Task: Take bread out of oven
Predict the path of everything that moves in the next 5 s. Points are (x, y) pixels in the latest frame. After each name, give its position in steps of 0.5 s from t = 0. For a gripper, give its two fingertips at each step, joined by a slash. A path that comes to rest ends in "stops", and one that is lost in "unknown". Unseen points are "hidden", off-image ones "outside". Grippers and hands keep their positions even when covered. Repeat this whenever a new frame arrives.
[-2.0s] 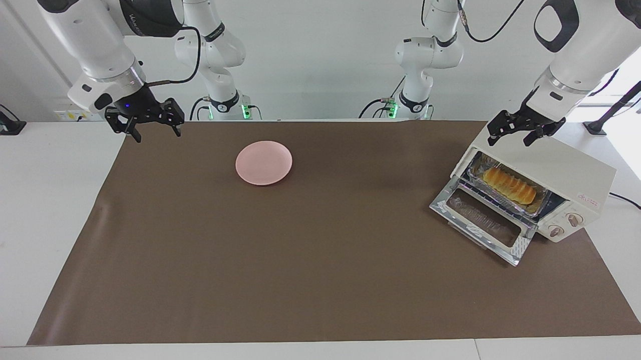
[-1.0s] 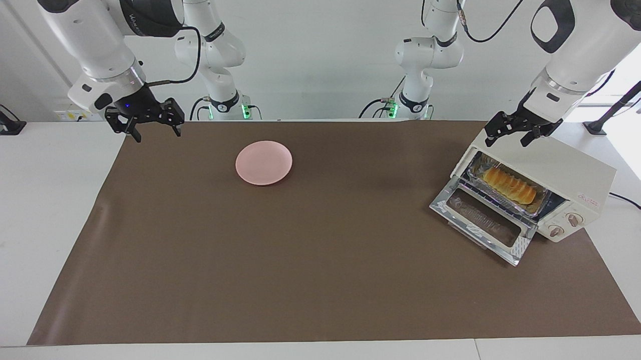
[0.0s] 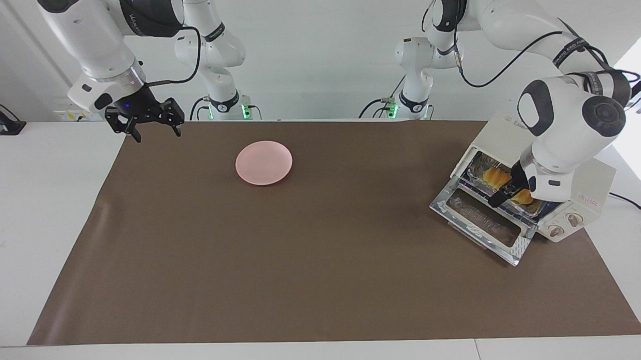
ridged golden bread loaf: (510, 185) (510, 185) (510, 185) (510, 185) (508, 187) (492, 198) (433, 207) (365, 190) (356, 194) (343, 201) (343, 201)
aluminium foil tray: (507, 186) (507, 186) (507, 186) (507, 186) (504, 187) (489, 195) (431, 202) (366, 185) (358, 190) (343, 198) (343, 198)
robot's left gripper: (494, 204)/(517, 187) (507, 212)/(526, 190) (500, 213)/(517, 191) (490, 213)/(504, 190) (489, 207)/(496, 196) (488, 206)/(489, 205) (407, 209)/(408, 208) (340, 187)/(340, 187) (335, 191)/(336, 191) (327, 192)/(343, 189) (388, 179)/(416, 168)

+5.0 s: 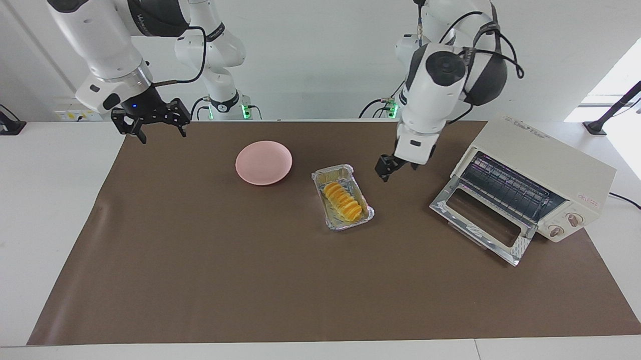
ridged golden bread loaf: (343, 201) (343, 201) (343, 201) (343, 201) (342, 201) (340, 203) (333, 204) (281, 223) (249, 241) (253, 244) (253, 244)
aluminium foil tray: (343, 198) (343, 198) (343, 198) (343, 198) (342, 198) (341, 199) (334, 200) (279, 219) (245, 236) stops
robot's left gripper: (385, 180)/(412, 169) (470, 160)/(497, 151) (493, 146)/(523, 140) (493, 138)/(524, 133) (492, 133)/(522, 129) (485, 136)/(516, 133) (478, 136)/(510, 133) stops
robot's right gripper: (145, 140)/(182, 134) (218, 168)/(251, 159) (286, 187)/(315, 182) (303, 206)/(330, 201) (309, 212)/(325, 207) (321, 208)/(321, 208) (313, 206)/(314, 206) (253, 223)/(253, 223) (223, 240)/(223, 240) (226, 243)/(230, 243) (210, 233)/(237, 232)

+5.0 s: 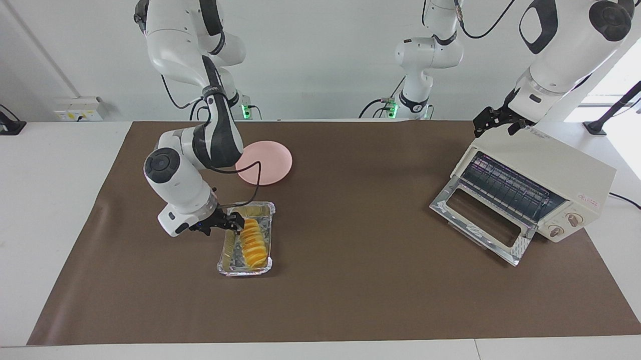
ridged golden bread loaf: (253, 244) (253, 244) (253, 244) (251, 246) (247, 241) (241, 208) (255, 181) (267, 168) stops
robot's right gripper: (211, 234)/(237, 233) (225, 229)/(256, 227) (232, 239)/(261, 236) (242, 238)/(253, 237) (243, 233)/(246, 233) (233, 199)/(237, 198) (256, 166)/(260, 166) (266, 157)/(270, 157) (263, 159)/(266, 160) (259, 159)/(271, 159) (249, 147)/(277, 149)

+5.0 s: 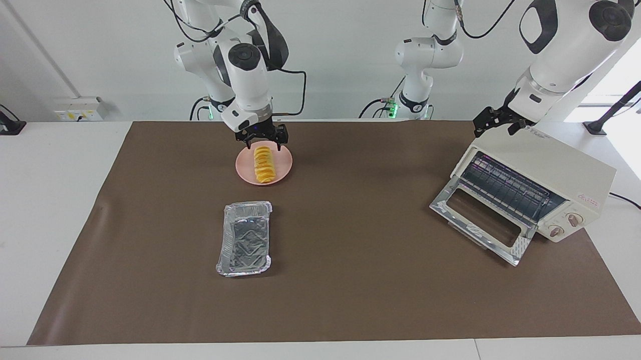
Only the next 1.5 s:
robot's right gripper: (250, 147)/(277, 149) (186, 151)/(219, 148) (152, 117)/(188, 112) (147, 121)/(183, 118)

